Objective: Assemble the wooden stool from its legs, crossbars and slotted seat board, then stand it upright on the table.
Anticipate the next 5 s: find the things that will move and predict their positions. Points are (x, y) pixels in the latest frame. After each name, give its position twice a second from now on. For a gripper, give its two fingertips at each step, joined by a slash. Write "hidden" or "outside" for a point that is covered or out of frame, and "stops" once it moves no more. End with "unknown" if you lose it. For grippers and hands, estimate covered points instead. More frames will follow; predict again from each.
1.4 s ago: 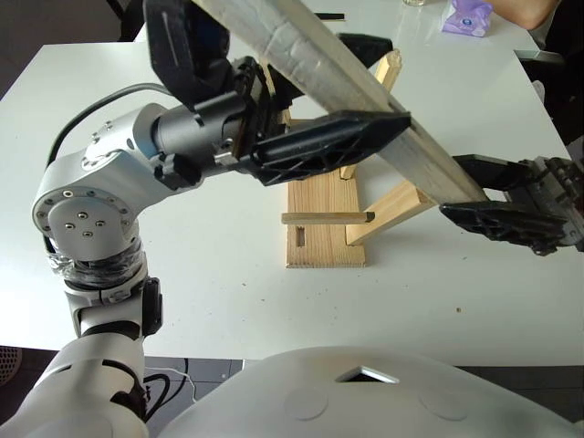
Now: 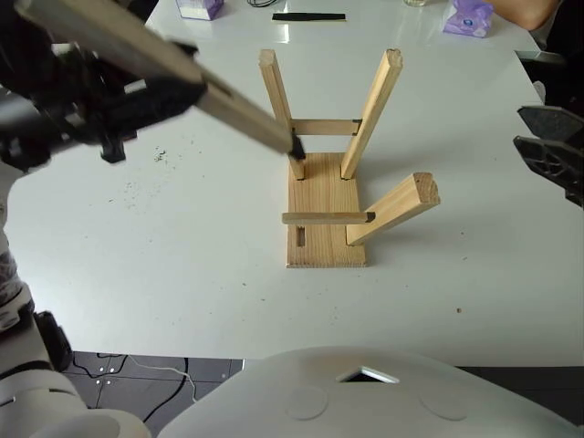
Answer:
wooden stool leg: (173, 78) (239, 203) (261, 207) (270, 193) (278, 179) (282, 174) (285, 170) (285, 175) (285, 180) (285, 185) (298, 178)
wooden stool frame with slotted seat: (338, 173) (340, 173) (344, 171) (343, 157) (341, 144) (342, 139) (343, 133) (345, 141) (346, 149) (348, 157) (352, 149)
left gripper: (197, 47)/(207, 88) (257, 190)/(258, 220) (275, 193)/(277, 222) (283, 180)/(287, 207) (291, 167)/(297, 193) (294, 162)/(299, 188) (297, 158)/(302, 184) (298, 163)/(301, 189) (298, 169)/(301, 195) (298, 174)/(300, 200) (309, 168)/(313, 193)
right gripper: (517, 110)/(513, 140) (506, 114)/(500, 143) (486, 125)/(479, 154) (476, 132)/(468, 162) (466, 140)/(457, 171) (455, 146)/(446, 177) (444, 152)/(434, 184) (439, 152)/(427, 184) (433, 152)/(420, 184) (427, 151)/(413, 184) (435, 140)/(419, 167)

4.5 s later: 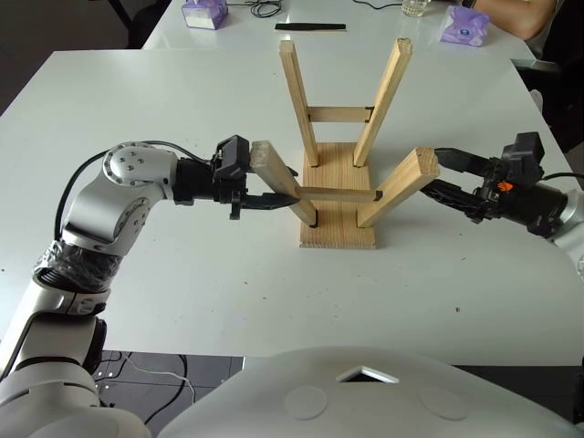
wooden stool leg: (285, 185) (298, 178) (313, 172) (326, 169) (327, 172) (327, 172) (327, 173) (328, 173) (332, 181) (351, 209) (370, 204)
wooden stool frame with slotted seat: (348, 157) (352, 149) (357, 143) (361, 140) (361, 140) (361, 140) (361, 138) (361, 137) (364, 142) (372, 163) (368, 159)
left gripper: (298, 174)/(300, 200) (309, 168)/(313, 193) (323, 163)/(328, 186) (334, 160)/(341, 182) (335, 163)/(342, 185) (335, 164)/(342, 186) (336, 165)/(343, 187) (336, 166)/(344, 188) (340, 172)/(348, 198) (352, 198)/(362, 236) (356, 200)/(369, 237)
right gripper: (427, 151)/(413, 184) (435, 140)/(419, 167) (406, 108)/(385, 129) (352, 108)/(329, 120) (380, 102)/(351, 112) (534, 71)/(520, 78) (498, 85)/(481, 92) (461, 99)/(443, 106) (442, 121)/(422, 130) (471, 173)/(454, 190) (421, 219)/(409, 248)

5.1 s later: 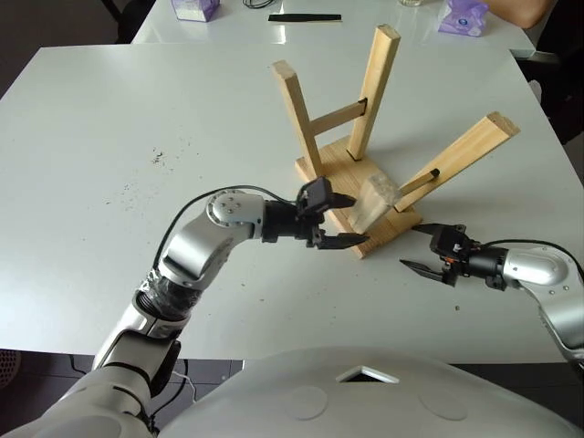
wooden stool leg: (374, 203) (403, 220) (393, 222) (403, 225) (421, 190) (412, 137) (400, 155) (403, 170) (405, 170) (410, 169) (429, 155)
wooden stool frame with slotted seat: (367, 158) (337, 177) (330, 176) (334, 181) (346, 179) (348, 172) (339, 187) (335, 195) (341, 197) (348, 196) (365, 181)
left gripper: (357, 201)/(370, 237) (345, 225)/(356, 262) (264, 216)/(276, 243) (234, 197)/(248, 217) (252, 210)/(263, 232) (249, 200)/(260, 223) (238, 199)/(248, 224) (236, 215)/(243, 239) (250, 243)/(255, 264) (262, 243)/(268, 260) (270, 234)/(277, 247)
right gripper: (412, 228)/(400, 260) (418, 194)/(403, 229) (424, 210)/(404, 238) (415, 226)/(396, 248) (430, 220)/(413, 244) (449, 203)/(431, 233) (433, 215)/(420, 248) (419, 238)/(410, 272) (417, 250)/(405, 279) (405, 257)/(395, 277) (403, 252)/(394, 267)

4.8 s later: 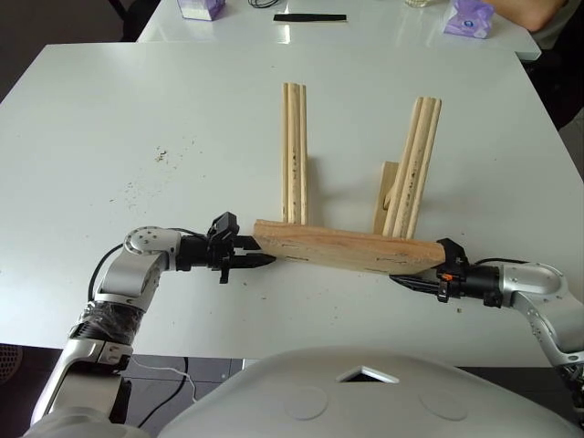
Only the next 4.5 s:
wooden stool leg: (413, 169) (464, 114) hidden hidden (368, 208) stops
wooden stool frame with slotted seat: (352, 196) (391, 137) (354, 134) (331, 137) (319, 147) stops
left gripper: (270, 244)/(276, 258) (266, 212)/(273, 223) (272, 236)/(277, 249) (260, 208)/(263, 221) (231, 134)/(236, 145) (198, 133)/(209, 138) (209, 150)/(221, 152) (226, 151)/(237, 151) (229, 152)/(241, 152) (230, 153)/(242, 153)
right gripper: (398, 261)/(389, 276) (413, 221)/(401, 235) (418, 214)/(410, 229) (448, 185)/(439, 196) (499, 136)/(487, 139) (491, 143)/(476, 141) (456, 151)/(440, 150) (440, 149)/(428, 147) (449, 153)/(438, 152) (460, 158)/(450, 157)

